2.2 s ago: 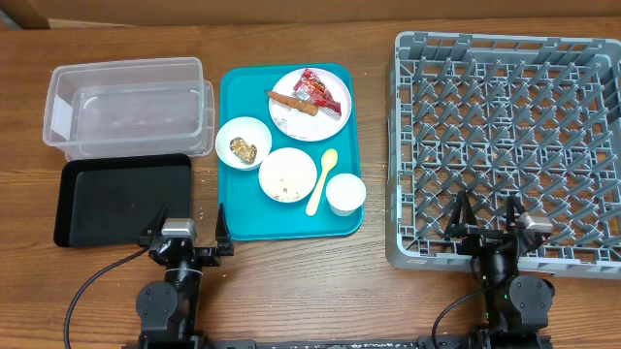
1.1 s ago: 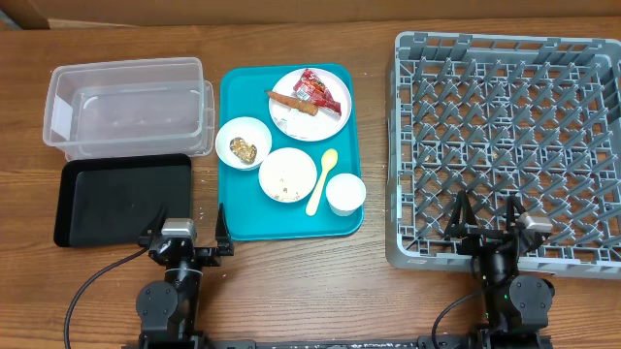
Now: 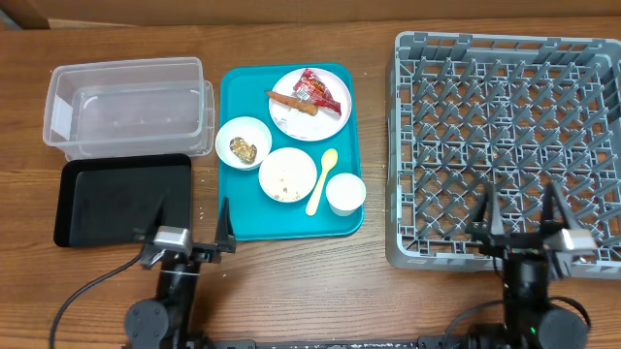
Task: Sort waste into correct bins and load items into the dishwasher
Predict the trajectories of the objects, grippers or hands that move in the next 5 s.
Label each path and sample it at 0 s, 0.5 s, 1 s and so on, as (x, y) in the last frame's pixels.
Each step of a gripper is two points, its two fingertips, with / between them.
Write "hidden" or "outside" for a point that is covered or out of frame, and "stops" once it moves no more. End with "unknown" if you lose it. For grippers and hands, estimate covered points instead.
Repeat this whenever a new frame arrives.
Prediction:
orange carrot: (293, 103) (293, 103) (293, 103) (293, 103) (293, 103) (293, 103) (295, 105) (298, 104) (300, 77) (305, 70) (311, 86)
crumpled white napkin: (299, 122) (299, 122) (299, 122) (299, 122) (299, 122) (299, 122) (298, 124) (292, 122) (292, 107) (295, 98) (294, 96)
robot's left gripper: (166, 191)/(223, 198) (135, 135)/(203, 143) (162, 1)/(227, 20) (259, 41)/(303, 68) (275, 62)/(316, 64) (284, 103)/(306, 96) (278, 101)/(299, 93) (292, 104)/(298, 101) (299, 69)/(308, 66) (278, 67)/(278, 67) (264, 50)/(294, 44)
robot's right gripper: (488, 184)/(550, 183) (499, 156)/(569, 151) (487, 101)/(554, 99) (454, 109)/(509, 112) (447, 127)/(500, 131) stops

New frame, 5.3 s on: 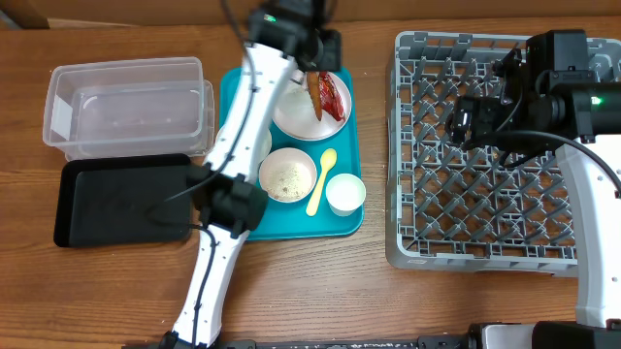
orange carrot: (314, 94) (315, 95) (315, 93) (315, 84) (297, 75) (243, 67) (178, 118) (147, 191) (154, 208) stops
robot's left gripper: (306, 61)/(335, 59) (303, 83)/(325, 76) (309, 88)/(324, 84) (313, 91)/(321, 89) (306, 65)/(315, 64) (236, 44)/(247, 42) (164, 95)/(177, 92) (123, 202)/(131, 195) (137, 200)/(143, 190) (123, 204)/(147, 171) (191, 70)/(242, 57)

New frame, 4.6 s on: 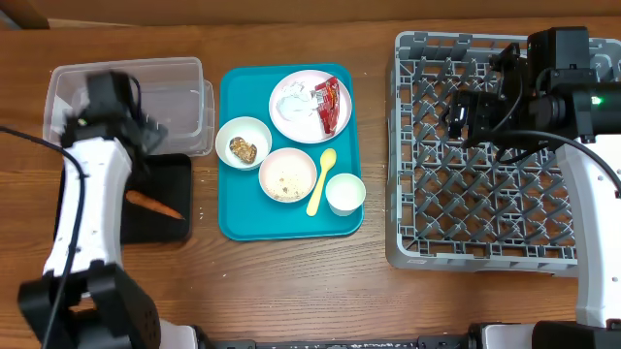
red snack wrapper: (327, 103) (327, 103) (327, 103) (323, 106) (320, 109) (286, 92) (227, 73) (197, 96) (185, 105) stops
crumpled white napkin: (296, 102) (296, 102) (296, 102) hidden hidden hidden hidden (159, 131) stops
robot's left gripper: (113, 164)/(149, 128) (232, 56)/(284, 49) (292, 78)/(334, 78) (298, 97)/(338, 101) (318, 105)/(322, 105) (311, 71)/(311, 71) (162, 67)/(162, 66) (133, 111)/(174, 95) (122, 50)/(172, 31) (231, 94)/(284, 95) (284, 138)/(312, 142)

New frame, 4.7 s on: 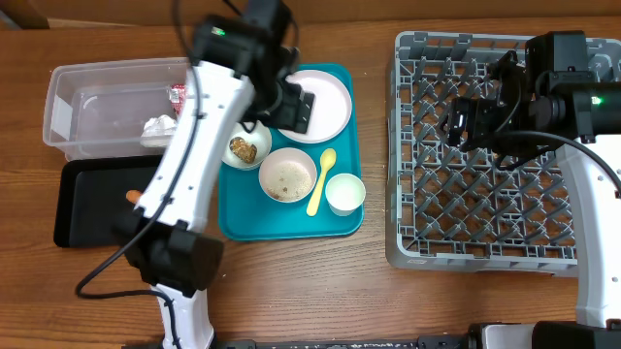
pale pink bowl: (287, 175) (287, 175) (287, 175) (282, 177) (274, 180) (260, 171) (203, 172) (145, 197) (155, 192) (147, 174) (134, 170)
white bowl: (244, 143) (244, 143) (244, 143) (244, 138) (244, 129) (244, 124) hidden (244, 124) stops
brown food chunk: (244, 150) (244, 150) (244, 150) (244, 146) (244, 138) (244, 134) hidden (244, 134) stops
white rice grains: (286, 180) (286, 180) (286, 180) (281, 182) (273, 185) (259, 176) (201, 177) (141, 206) (151, 212) (152, 213) (147, 212)
robot's left gripper: (260, 121)/(306, 127) (290, 145)/(315, 147) (305, 162)/(325, 164) (308, 170)/(314, 170) (301, 182)/(301, 182) (300, 165)/(300, 165) (222, 149)/(222, 149) (168, 192)/(168, 192) (175, 177)/(175, 177) (147, 161)/(147, 161) (122, 158)/(121, 158)

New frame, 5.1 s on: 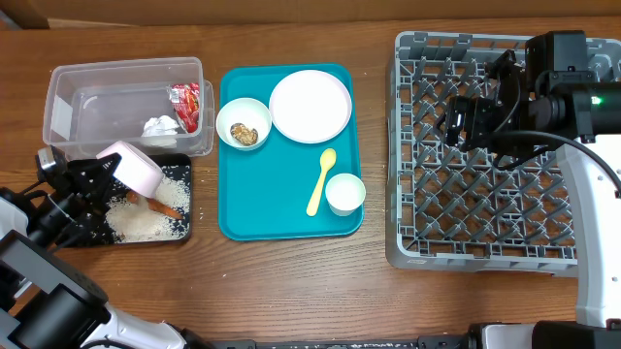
pale pink bowl: (131, 170) (134, 171) (188, 169) (243, 168) (276, 172) stops
white bowl: (244, 124) (244, 124) (244, 124) (244, 124) (244, 124) (244, 124) (244, 124) (241, 114) (239, 102) (236, 89) (185, 135)
brown food chunk: (244, 134) (244, 134) (244, 134) (244, 134) (244, 134) (244, 134) (244, 134) (242, 124) (239, 111) (237, 99) (181, 146)
robot's left gripper: (121, 157)/(121, 157) (123, 158)/(123, 158) (205, 115)/(205, 115) (304, 157)/(305, 157) (296, 185)/(300, 187) (283, 148)/(320, 168) (259, 107)/(280, 111) (264, 137)/(278, 139) (268, 139)/(268, 139) (261, 85)/(262, 86) (221, 112)/(222, 112)

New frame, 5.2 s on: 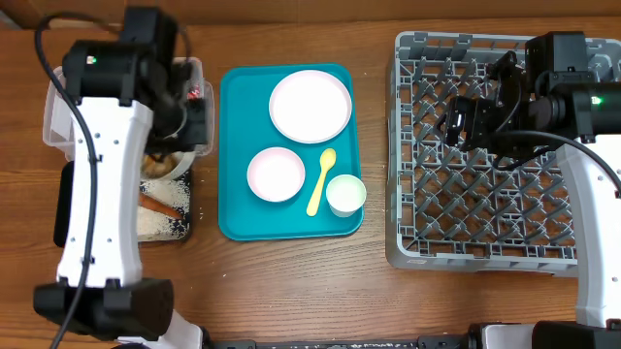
white bowl: (165, 153) (162, 187) (127, 175) (125, 163) (130, 152) (194, 97) (239, 103) (243, 125) (247, 132) stops
brown food chunk: (158, 165) (157, 196) hidden hidden (133, 226) (133, 226) (133, 226) (133, 226) (133, 226) hidden hidden
robot's left gripper: (192, 146)/(193, 146) (177, 176)/(177, 176) (123, 168)/(123, 168) (120, 168)/(120, 168) (120, 155)/(120, 155) (234, 79)/(234, 79) (263, 98)/(263, 98) (271, 130)/(271, 130) (256, 136)/(287, 136) (209, 74)/(250, 67) (152, 67)/(192, 53)
robot's right gripper: (435, 135)/(484, 141) (435, 136)/(484, 143) (435, 138)/(484, 145) (435, 140)/(484, 147) (435, 140)/(484, 147) (435, 140)/(484, 147) (435, 140)/(485, 147) (435, 137)/(484, 144) (423, 118)/(470, 122) (324, 96)/(369, 88) (291, 154)/(323, 150)

